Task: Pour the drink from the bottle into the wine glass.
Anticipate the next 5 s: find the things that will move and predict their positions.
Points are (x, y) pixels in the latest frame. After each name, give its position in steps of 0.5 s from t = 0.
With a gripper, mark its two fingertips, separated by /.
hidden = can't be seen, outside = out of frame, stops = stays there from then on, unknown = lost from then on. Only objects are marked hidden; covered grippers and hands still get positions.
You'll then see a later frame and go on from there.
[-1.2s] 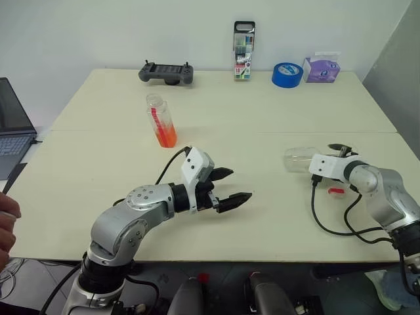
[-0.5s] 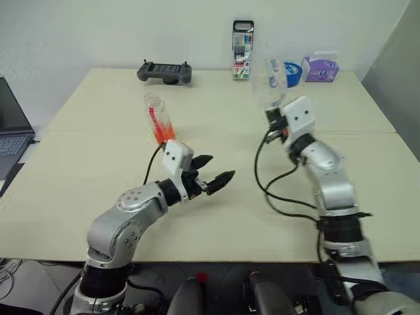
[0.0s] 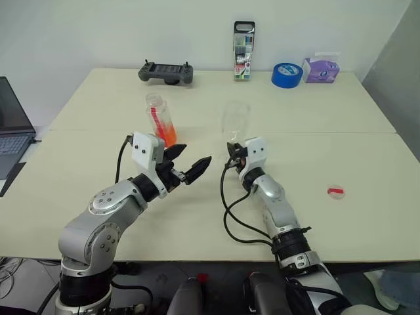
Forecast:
clear bottle with orange drink: (161, 121) (161, 121) (161, 121) (161, 121) (161, 121) (161, 121) (161, 121) (173, 110) (187, 97) (201, 83) (203, 85)
left gripper: (187, 145)/(211, 156) (184, 146)/(210, 156) (174, 145)/(200, 153) (145, 134)/(175, 138) (138, 117)/(169, 119) (143, 113)/(173, 115) (148, 110)/(178, 111) (167, 99)/(188, 107) (190, 85)/(201, 101) (213, 71)/(214, 96) (216, 77)/(211, 103)
right gripper: (227, 142)/(236, 143) (222, 150)/(234, 148) (235, 151)/(261, 137) (281, 114)/(309, 89) (255, 136)/(266, 105) (252, 136)/(264, 105) (250, 136)/(262, 104) (249, 143)/(266, 116) (248, 151)/(271, 130) (247, 160)/(276, 144) (243, 156)/(271, 141)

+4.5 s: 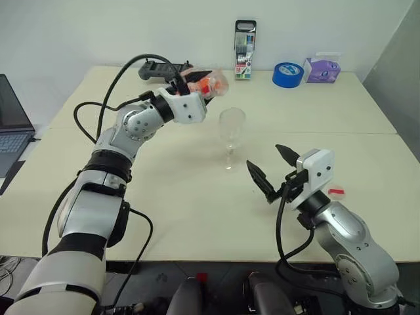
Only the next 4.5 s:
clear bottle with orange drink: (201, 83) (203, 85) (202, 77) (203, 77) (203, 78) (204, 77) (205, 75) (202, 73) (182, 75) (149, 117)
left gripper: (213, 71)/(214, 96) (216, 77)/(211, 103) (215, 70)/(209, 97) (217, 69)/(210, 97) (217, 72)/(210, 99) (217, 70)/(211, 97) (219, 67)/(213, 95) (213, 63)/(212, 89) (183, 55)/(199, 74) (134, 103)/(157, 106)
right gripper: (247, 160)/(276, 144) (243, 156)/(271, 141) (242, 154)/(270, 140) (242, 153)/(270, 139) (242, 153)/(270, 138) (241, 152)/(270, 137) (241, 149)/(269, 133) (239, 143)/(268, 127) (230, 130)/(258, 113) (207, 137)/(231, 114)

